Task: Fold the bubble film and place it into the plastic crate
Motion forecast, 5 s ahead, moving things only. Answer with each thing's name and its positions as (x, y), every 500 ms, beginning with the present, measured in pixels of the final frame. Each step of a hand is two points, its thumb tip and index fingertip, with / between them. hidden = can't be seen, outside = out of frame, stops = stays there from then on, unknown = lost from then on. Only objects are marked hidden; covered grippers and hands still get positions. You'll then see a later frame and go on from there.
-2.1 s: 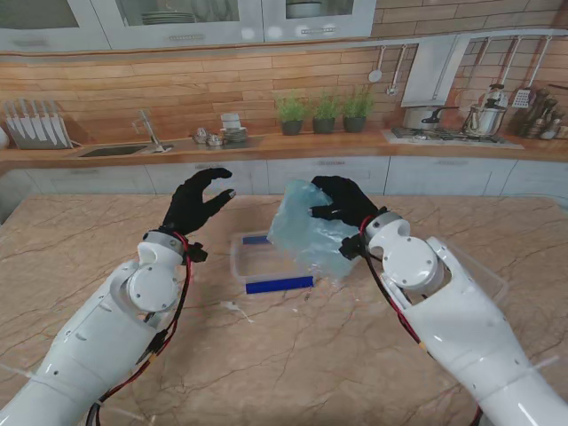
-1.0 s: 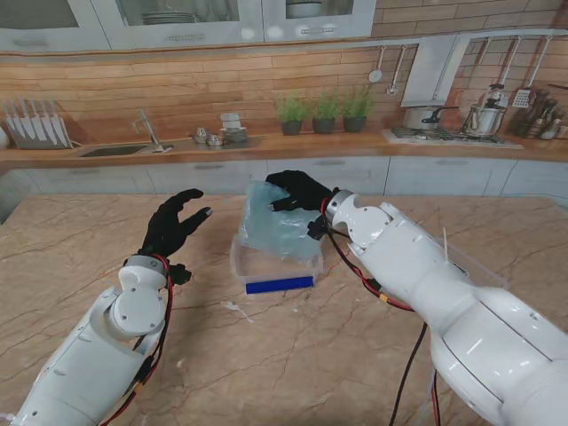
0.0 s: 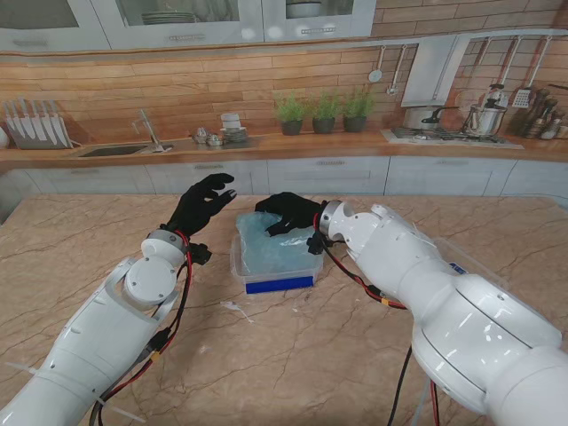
light blue bubble film: (279, 244) (276, 251) (275, 254) (273, 256) (273, 260) (274, 260) (275, 259) (276, 258) (278, 256) stops
left robot hand: (234, 193)/(233, 179) (237, 194)/(237, 182) (248, 197)/(249, 189) (258, 200)/(261, 195) (265, 208)/(269, 207) (271, 222)/(272, 227) (272, 231)/(269, 239) (272, 233)/(268, 243) (272, 235)/(268, 246) (274, 237)/(269, 248) (276, 239)/(272, 250)
right robot hand: (266, 233)/(256, 209) (265, 243)/(252, 220) (265, 250)/(252, 227) (265, 256)/(251, 234) (266, 263)/(251, 241) (265, 264)/(251, 241) (265, 260)/(257, 239) (272, 250)/(266, 233) (278, 240)/(275, 227) (297, 235)/(295, 221) (312, 236)/(308, 225)

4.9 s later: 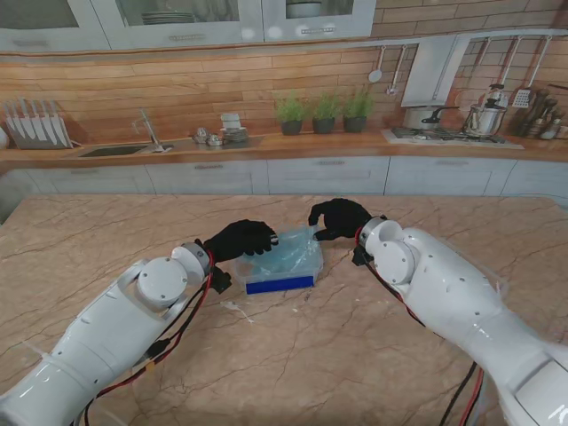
left robot hand: (276, 238)/(270, 249) (277, 243)/(280, 253) (269, 258)/(280, 267) (267, 259)/(276, 270) (268, 257)/(276, 266) (264, 263)/(276, 270) (264, 264)/(275, 271) (263, 264)/(274, 271) (262, 265)/(273, 271) (261, 265)/(272, 272) (265, 261)/(276, 259)
right robot hand: (315, 236)/(311, 224) (296, 237)/(293, 230) (287, 246)/(281, 238) (292, 248)/(287, 239) (297, 249)/(289, 236) (296, 250)/(287, 235) (297, 243)/(297, 227) (295, 250)/(292, 234) (293, 257)/(287, 241) (292, 263)/(283, 247) (291, 258)/(282, 241)

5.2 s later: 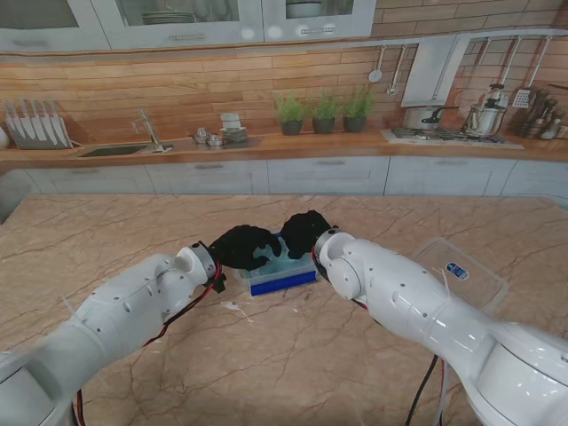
clear plastic lid with blue label: (461, 277) (461, 277) (461, 277) (460, 277) (460, 277) (460, 277) (453, 286) (430, 305) (403, 330) (392, 343) (391, 343)
left robot hand: (267, 259)/(278, 255) (266, 247)/(275, 238) (253, 239)/(257, 226) (242, 247)/(243, 233) (239, 258)/(238, 245) (236, 270)/(234, 256) (232, 280)/(229, 269) (232, 295)/(229, 283) (238, 304)/(233, 294) (247, 312)/(243, 302) (254, 312)/(246, 306)
right robot hand: (290, 256)/(282, 239) (287, 245)/(286, 229) (307, 226)/(313, 209) (346, 224)/(355, 205) (383, 236)/(396, 221) (420, 249)/(437, 237) (435, 265)/(453, 255) (414, 285)/(425, 267) (380, 308)/(383, 289) (355, 318)/(356, 303) (349, 292)/(351, 275)

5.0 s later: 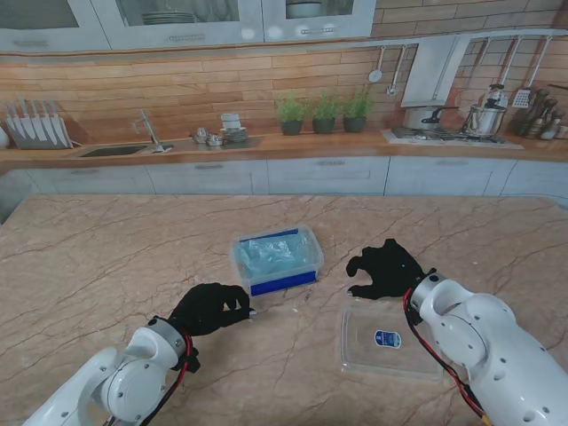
clear plastic lid with blue label: (391, 343) (391, 343) (391, 343) (363, 343) (334, 343) (318, 343) (306, 344) (298, 343) (298, 343) (298, 342) (295, 339)
left robot hand: (254, 311)/(246, 306) (273, 306)/(259, 317) (285, 315)/(266, 330) (280, 321)/(259, 335) (274, 330)/(252, 345) (278, 335)/(253, 354) (277, 334)/(250, 353) (270, 330)/(243, 348) (268, 326)/(242, 344) (269, 321)/(244, 340) (268, 318)/(242, 338)
right robot hand: (349, 291)/(351, 274) (399, 293)/(418, 287) (427, 326)/(448, 319) (390, 334)/(412, 329) (360, 328)/(382, 332) (344, 322)/(365, 331) (329, 317)/(351, 328) (323, 313)/(348, 325) (329, 314)/(356, 327) (323, 317)/(352, 333) (314, 311)/(345, 328)

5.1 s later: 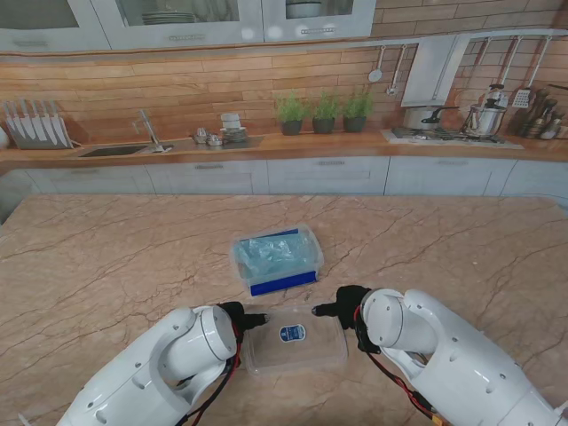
clear plastic lid with blue label: (295, 339) (293, 336) (294, 337) (295, 339) (293, 340) (292, 339) (290, 338) (289, 333) (284, 324) (281, 309) (281, 283)
left robot hand: (268, 318)/(241, 338) (265, 318)/(239, 337) (268, 315)/(241, 336) (267, 312)/(241, 335) (263, 311)/(239, 337) (261, 311)/(238, 338) (258, 310)/(236, 338) (256, 305)/(234, 333) (252, 298)/(229, 326) (249, 285)/(226, 314) (250, 259)/(227, 287)
right robot hand: (313, 311)/(344, 328) (314, 307)/(341, 321) (313, 308)/(343, 323) (315, 310)/(345, 329) (316, 311)/(344, 332) (315, 307)/(342, 329) (314, 304)/(341, 326) (313, 298)/(339, 321) (308, 286)/(335, 309) (304, 271)/(331, 294) (303, 247)/(329, 271)

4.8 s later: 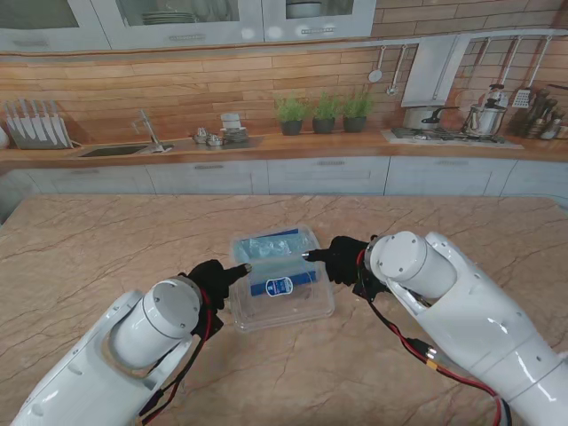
clear plastic lid with blue label: (281, 292) (280, 265) (280, 252) stops
left robot hand: (250, 267)/(227, 296) (249, 241)/(228, 270) (249, 231)/(229, 259) (247, 233)/(227, 261) (246, 233)/(228, 261) (245, 237)/(228, 262) (242, 241)/(225, 265) (241, 245)/(224, 269) (239, 249)/(223, 272) (242, 261)/(227, 286) (245, 267)/(231, 293)
right robot hand: (304, 256)/(330, 280) (301, 228)/(326, 253) (300, 213)/(323, 239) (296, 216)/(319, 241) (299, 217)/(319, 241) (300, 220)/(319, 243) (301, 221)/(317, 240) (302, 217)/(315, 229) (303, 213)/(312, 218) (294, 222)/(298, 215) (292, 231)/(291, 217)

